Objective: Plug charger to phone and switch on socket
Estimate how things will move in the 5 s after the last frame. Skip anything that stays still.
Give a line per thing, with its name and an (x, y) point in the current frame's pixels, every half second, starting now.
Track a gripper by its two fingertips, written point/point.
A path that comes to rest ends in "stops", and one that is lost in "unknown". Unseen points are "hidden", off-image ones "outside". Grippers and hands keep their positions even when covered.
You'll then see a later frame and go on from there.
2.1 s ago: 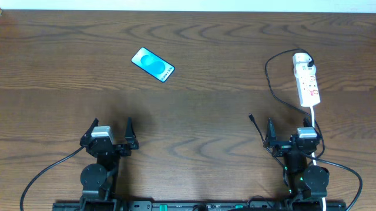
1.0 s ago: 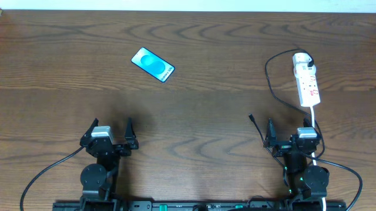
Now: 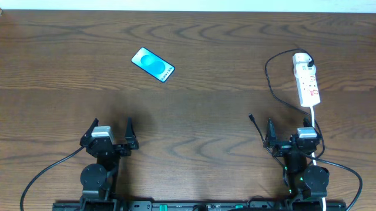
robot's left gripper: (99, 121)/(130, 119) (105, 119)/(135, 119) (104, 114)/(135, 116) (102, 94)/(133, 94) (108, 82)/(138, 79) (117, 121)/(144, 115) (116, 112)/(144, 103) (109, 70)/(137, 58) (117, 43)/(141, 26) (137, 57)/(157, 41) (139, 66)/(157, 50)

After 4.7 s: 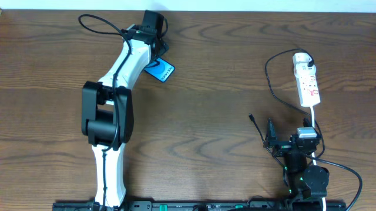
smartphone with blue screen: (153, 64) (153, 64) (153, 64) (153, 65) (152, 66) (150, 71) (153, 80) (157, 89) stops
robot's left gripper: (137, 63)/(157, 48) (139, 68)/(157, 53) (138, 67)/(156, 52) (139, 69)/(157, 54) (139, 72)/(157, 60) (140, 76)/(156, 66) (145, 83)/(162, 74) (149, 92)/(167, 86) (149, 93)/(168, 86) stops

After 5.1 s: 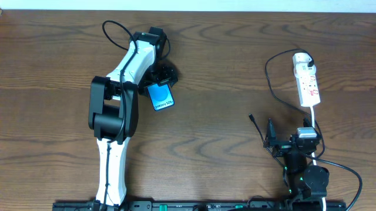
smartphone with blue screen: (158, 91) (158, 91) (158, 91) (158, 96) (169, 103) (189, 101) (202, 94) stops
robot's left gripper: (148, 95)/(171, 87) (148, 97)/(171, 88) (151, 96)/(169, 90) (151, 102)/(169, 96) (162, 107)/(180, 101) (187, 106)/(200, 95) (200, 101)/(208, 85) stops

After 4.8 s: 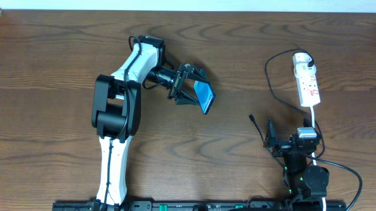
smartphone with blue screen: (204, 93) (204, 93) (204, 93) (204, 93) (204, 93) (204, 93) (204, 93) (204, 93) (206, 93) (210, 93) (234, 92)
robot's left gripper: (201, 101)/(209, 83) (201, 101)/(209, 83) (201, 101)/(209, 83) (201, 101)/(209, 83) (201, 101)/(209, 83) (201, 101)/(209, 83) (201, 101)/(209, 83) (201, 101)/(209, 83) (201, 101)/(209, 83) (199, 102)/(209, 80) (172, 92)/(180, 68)
robot's right gripper: (270, 120)/(303, 118) (270, 119)/(303, 117) (254, 125)/(276, 119) (259, 117)/(281, 108) (214, 99)/(239, 88) (186, 108)/(216, 100) (195, 103)/(224, 102) (191, 97)/(211, 100) (202, 97)/(205, 98) (206, 98)/(206, 98) (236, 96)/(236, 96)

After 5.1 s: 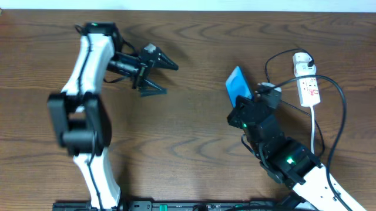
smartphone with blue screen: (240, 91) (233, 90) (229, 90) (234, 88) (231, 93) (214, 102) (204, 105) (200, 106) (197, 107) (196, 106) (194, 105)
robot's left gripper: (165, 90)/(177, 69) (120, 130)/(152, 136) (120, 143)/(136, 122) (141, 128)/(146, 102) (169, 111)/(174, 88) (180, 112)/(187, 94) (179, 105)/(185, 89) (186, 104)/(190, 91) (187, 104)/(190, 92) (189, 102)/(191, 95) (190, 100)/(190, 98)
robot's right gripper: (241, 98)/(241, 98) (241, 99)/(241, 99) (219, 96)/(219, 96) (239, 78)/(239, 78) (239, 103)/(239, 103) (216, 108)/(216, 108) (207, 111)/(207, 111) (203, 112)/(203, 112) stops

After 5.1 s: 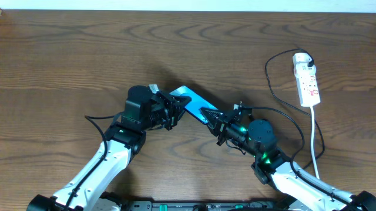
smartphone with blue screen: (194, 105) (194, 105) (180, 105) (189, 97) (197, 102) (194, 102) (191, 101) (191, 101) (191, 101) (191, 93) (192, 87)
black charger cable: (290, 109) (290, 109) (290, 109) (290, 109) (290, 109) (290, 109) (290, 109) (289, 111) (271, 118) (261, 119) (254, 120)
robot's left gripper: (190, 100)/(190, 98) (190, 99)/(190, 98) (173, 104)/(173, 103) (183, 89)/(183, 88) (194, 98)/(194, 97) (187, 95)/(187, 94) (187, 95)/(187, 94) (187, 95)/(187, 94) (187, 96)/(187, 95) (189, 82)/(189, 81) (189, 79)/(189, 78)
robot's right gripper: (201, 111)/(201, 111) (201, 108)/(200, 114) (208, 101)/(216, 110) (222, 101)/(242, 107) (238, 111)/(256, 108) (242, 135)/(259, 130) (249, 127)/(257, 124) (255, 129)/(255, 129) (220, 130)/(220, 130) (215, 133)/(215, 133) (210, 128)/(210, 128)

